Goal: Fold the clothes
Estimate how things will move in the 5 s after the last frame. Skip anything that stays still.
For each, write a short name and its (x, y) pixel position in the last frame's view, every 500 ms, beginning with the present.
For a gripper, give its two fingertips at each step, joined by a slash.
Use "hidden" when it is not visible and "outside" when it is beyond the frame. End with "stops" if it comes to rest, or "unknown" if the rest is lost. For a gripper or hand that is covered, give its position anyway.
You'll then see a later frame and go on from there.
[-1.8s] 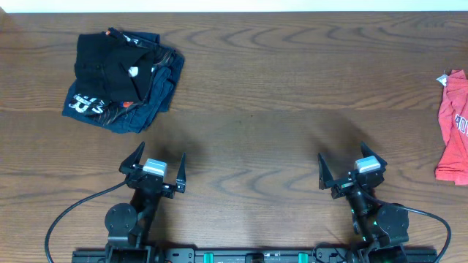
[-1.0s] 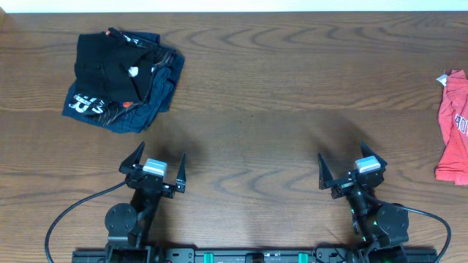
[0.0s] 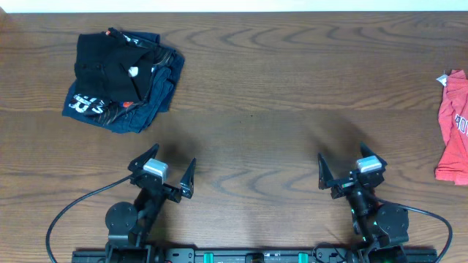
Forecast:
red T-shirt: (459, 131) (459, 131) (459, 131) (459, 131) (459, 131) (457, 132) (448, 134) (407, 139) (357, 146) stops
robot's left gripper: (158, 146)/(193, 159) (161, 147)/(194, 157) (154, 120)/(189, 124) (164, 122)/(196, 127) (164, 122)/(196, 127) (164, 123)/(196, 127) (164, 125)/(197, 129) (159, 126)/(193, 129) (155, 127)/(190, 130) stops
robot's right gripper: (319, 154)/(357, 143) (321, 154)/(356, 143) (312, 131)/(347, 130) (374, 100)/(407, 118) (424, 112)/(442, 135) (434, 149)/(453, 170) (429, 159)/(429, 159) (316, 134)/(316, 134) (298, 105)/(318, 108) (342, 86)/(359, 93) (335, 100)/(339, 101)

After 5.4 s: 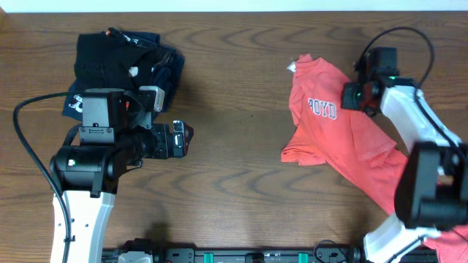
red T-shirt: (360, 148) (363, 140) (366, 133) (372, 138) (372, 140) (371, 140) (370, 140) (370, 140) (370, 140) (373, 139) (385, 138)
robot's left gripper: (155, 127)/(190, 130) (162, 128)/(195, 130) (195, 127)/(224, 132) (241, 122)/(267, 137) (258, 137)/(282, 154) (258, 138)/(282, 155) (257, 137)/(282, 154) (258, 136)/(282, 153) (257, 136)/(282, 153) stops
robot's right gripper: (350, 98)/(350, 98) (367, 71)/(367, 71) (350, 75)/(350, 75) (374, 85)/(377, 86) (355, 91)/(388, 97) (380, 116)/(404, 130) (375, 145)/(378, 147) (384, 121)/(401, 132) (374, 142)/(383, 148) (395, 126)/(395, 126) (463, 106)/(463, 106)

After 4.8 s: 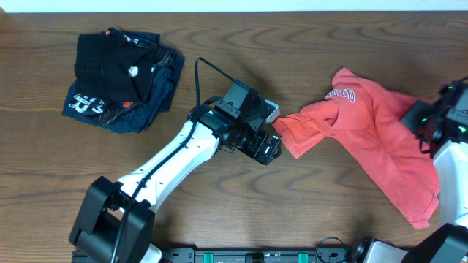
red T-shirt: (377, 137) (397, 140) (399, 144) (402, 146) (402, 148) (402, 148) (383, 139) (357, 131) (331, 123) stops
robot's left gripper: (255, 136)/(280, 153) (254, 137)/(279, 154) (255, 136)/(280, 153) (253, 138)/(278, 155) (254, 137)/(279, 154) (252, 140)/(277, 156) (252, 141)/(277, 157) (220, 138)/(250, 152) (229, 138)/(257, 153) (240, 136)/(265, 152) (252, 142)/(253, 142)
robot's right gripper: (417, 115)/(417, 115) outside (443, 69)/(443, 69) outside (382, 103)/(397, 113) (383, 119)/(383, 119) (377, 75)/(377, 75) (264, 70)/(276, 67) (348, 91)/(367, 98) (364, 119)/(382, 131) (364, 122)/(382, 133)

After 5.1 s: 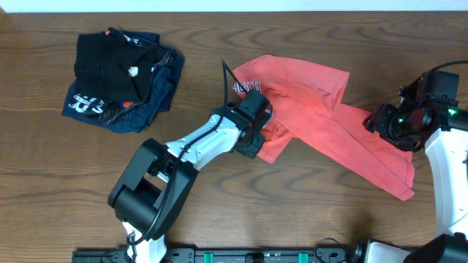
red T-shirt: (331, 123) (292, 134) (278, 138) (275, 121) (270, 119) (266, 128) (265, 134) (265, 137) (264, 137) (260, 137) (256, 135)
robot's left gripper: (249, 145)/(250, 145) (198, 137)/(198, 137) (192, 134)/(193, 135) (171, 136)/(172, 136) (151, 133)/(152, 133) (140, 141)/(141, 141) (133, 126)/(135, 126) (158, 117)/(159, 118) stops
robot's right gripper: (364, 122)/(382, 134) (356, 134)/(376, 147) (350, 158)/(353, 161) (420, 84)/(420, 84) (425, 91)/(425, 91) (403, 117)/(403, 117) (410, 113)/(411, 114) (369, 116)/(378, 125) (288, 166)/(304, 164) (291, 181)/(291, 181) (330, 118)/(330, 118)

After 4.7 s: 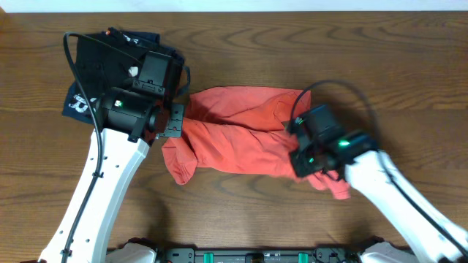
red T-shirt: (254, 137) (258, 132) (254, 131) (250, 131) (255, 131) (267, 129) (279, 127) (284, 113) (283, 105) (290, 118) (291, 138)
robot's left gripper: (159, 117)/(160, 117) (159, 117)/(160, 117) (159, 117)/(160, 117) (159, 117)/(160, 117) (158, 119)/(159, 119) (150, 119)/(151, 119) (155, 118)/(156, 119) (149, 118)/(150, 118) (136, 92)/(137, 93) (126, 130)/(127, 130) (141, 119)/(142, 120)
robot's right gripper: (297, 158)/(297, 158) (353, 111)/(353, 111) (330, 127)/(342, 130) (299, 144)/(310, 144) (347, 123)/(347, 123) (395, 119)/(395, 119) (384, 113)/(384, 113) (388, 93)/(388, 93) (422, 61)/(422, 61) (437, 85)/(437, 85) (419, 95)/(419, 95)

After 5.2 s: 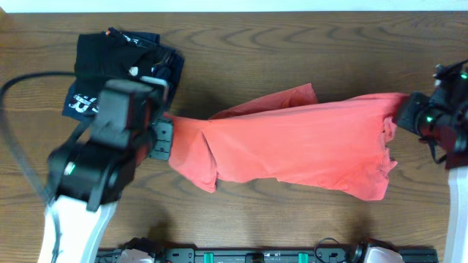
red T-shirt: (288, 145) (285, 148) (278, 149) (278, 149) (278, 149) (278, 149) (278, 149) (282, 145) (297, 147) (304, 146) (305, 149)
robot's left gripper: (156, 123)/(157, 123) (155, 149)/(156, 149) (141, 149)/(142, 148) (141, 148)/(142, 147) (141, 148)/(142, 148) (141, 148)/(142, 148) (141, 148)/(142, 148) (142, 139)/(143, 138) (239, 92)/(240, 92) (333, 147)/(334, 148) (284, 136)/(305, 155)
robot's right gripper: (399, 109)/(399, 109) (381, 144)/(381, 144) (350, 134)/(359, 137) (325, 144)/(334, 146) (348, 131)/(348, 131) (350, 124)/(365, 128) (332, 142)/(332, 142) (398, 116)/(398, 116) (421, 140)/(426, 144) (423, 140)/(432, 150) (380, 118)/(390, 122)

